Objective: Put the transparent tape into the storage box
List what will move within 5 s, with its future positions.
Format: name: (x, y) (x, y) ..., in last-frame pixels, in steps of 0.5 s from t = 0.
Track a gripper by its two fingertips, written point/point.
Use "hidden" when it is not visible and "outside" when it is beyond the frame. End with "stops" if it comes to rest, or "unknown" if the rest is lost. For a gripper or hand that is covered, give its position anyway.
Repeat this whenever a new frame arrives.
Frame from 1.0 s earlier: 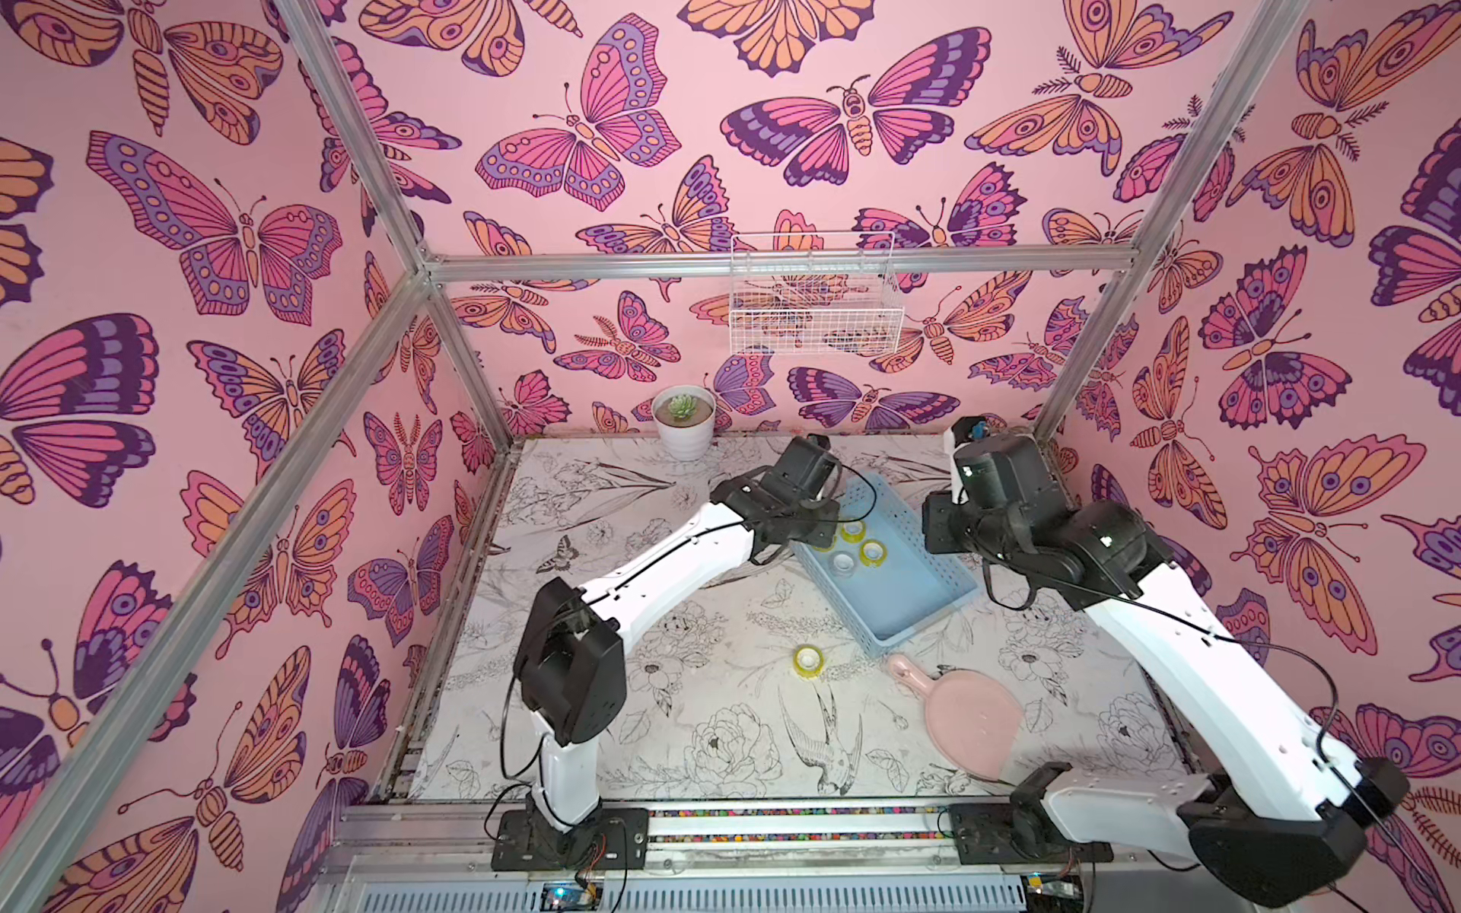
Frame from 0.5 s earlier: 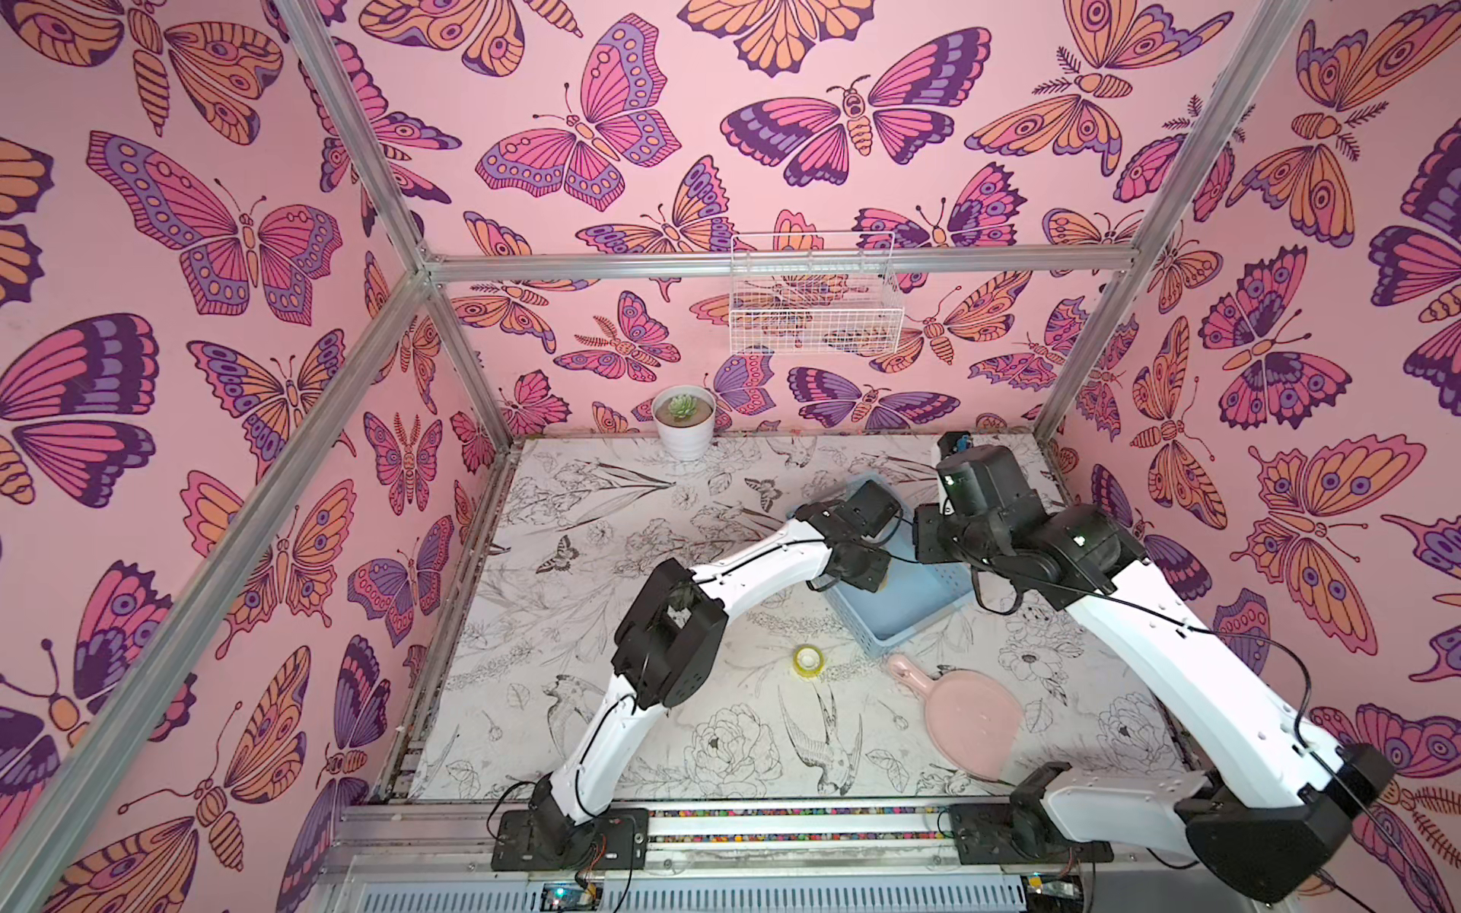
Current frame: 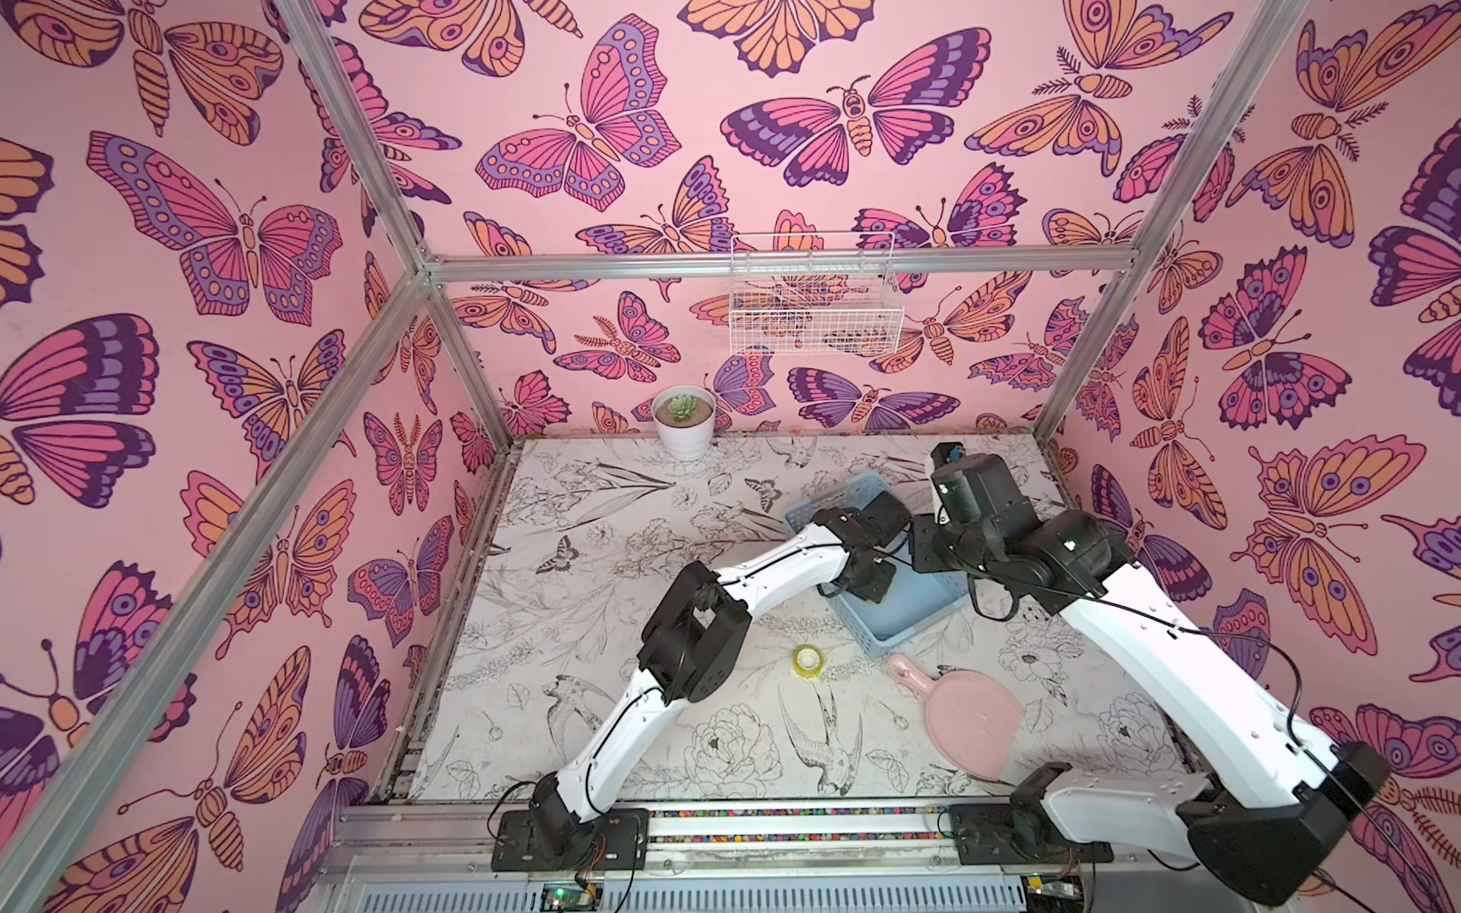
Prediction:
yellow-rimmed transparent tape roll: (808, 662) (808, 662) (808, 662) (808, 662) (808, 662) (808, 662) (808, 662) (808, 665) (798, 637) (855, 560) (888, 565)
left gripper: (851, 582)/(877, 593) (851, 582)/(877, 593) (845, 582)/(879, 598) (819, 536)/(856, 550) (700, 533)/(738, 537) (665, 545)/(704, 549) (662, 546)/(701, 551) (664, 546)/(702, 550) (663, 546)/(701, 550) (658, 540)/(697, 545) (672, 537)/(711, 540)
right gripper: (925, 557)/(966, 557) (922, 559)/(963, 559) (922, 559)/(963, 559) (906, 561)/(945, 555) (838, 624)/(871, 610) (804, 661)/(834, 645) (799, 668)/(829, 652) (799, 670)/(824, 656) (789, 642)/(811, 628) (846, 563)/(870, 553) (877, 567)/(904, 560)

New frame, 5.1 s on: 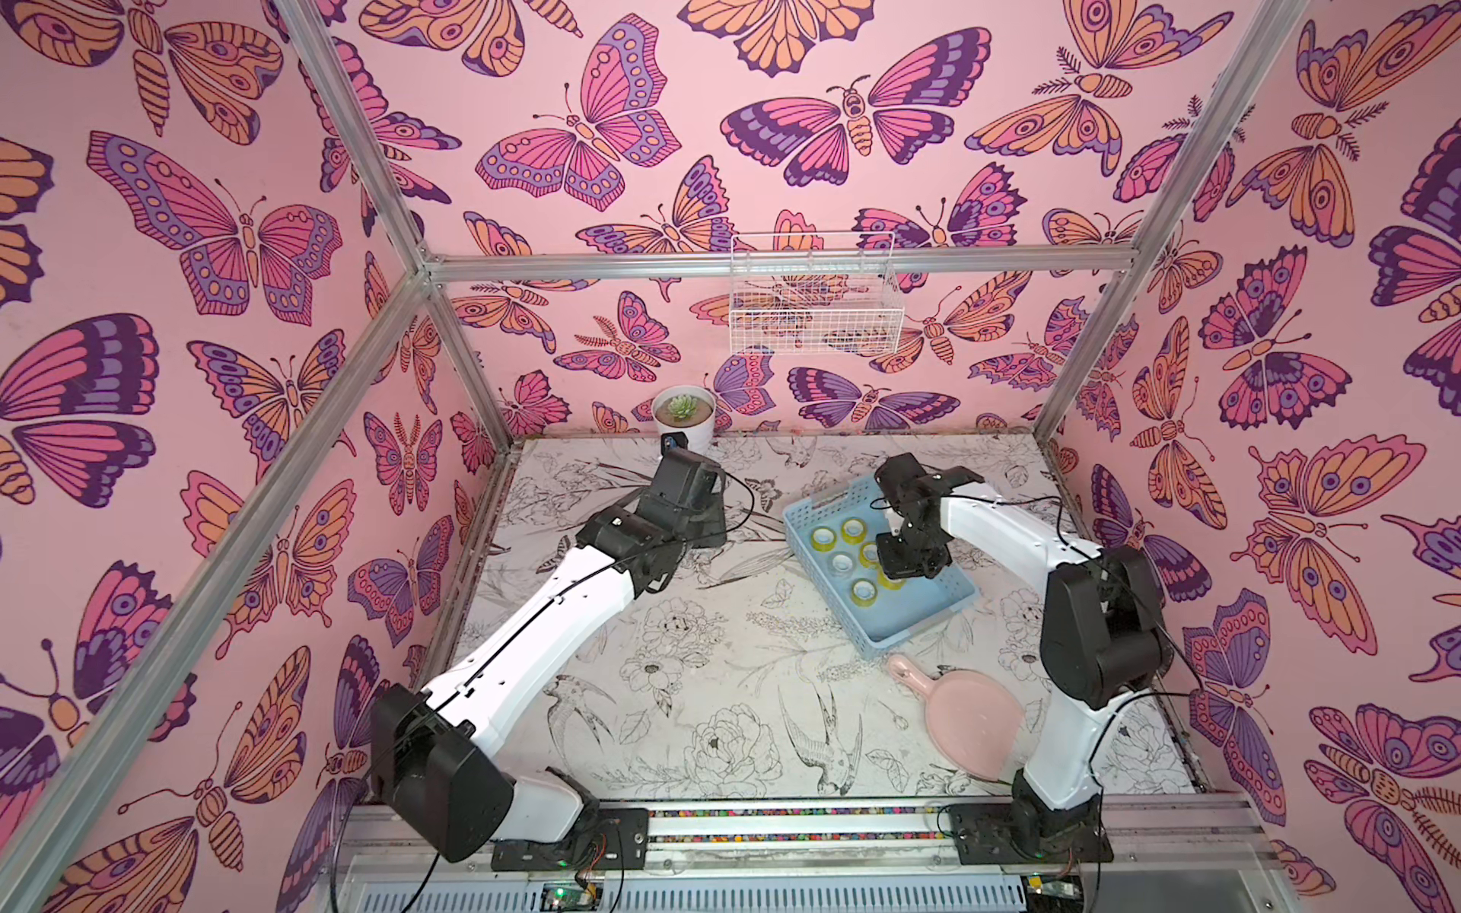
left gripper: (676, 536)/(715, 539) (680, 530)/(719, 532) (678, 525)/(717, 527) (678, 525)/(717, 527) (680, 525)/(719, 527) (651, 523)/(691, 523) (561, 572)/(606, 568) (540, 572)/(593, 565) (547, 565)/(605, 556) stops
right gripper: (881, 573)/(909, 566) (881, 575)/(909, 568) (881, 587)/(910, 580) (880, 582)/(916, 576) (883, 562)/(922, 555) (897, 520)/(938, 517) (921, 545)/(962, 545) (950, 560)/(999, 566) (977, 560)/(1028, 570) (975, 543)/(1032, 557) (975, 543)/(1032, 557)

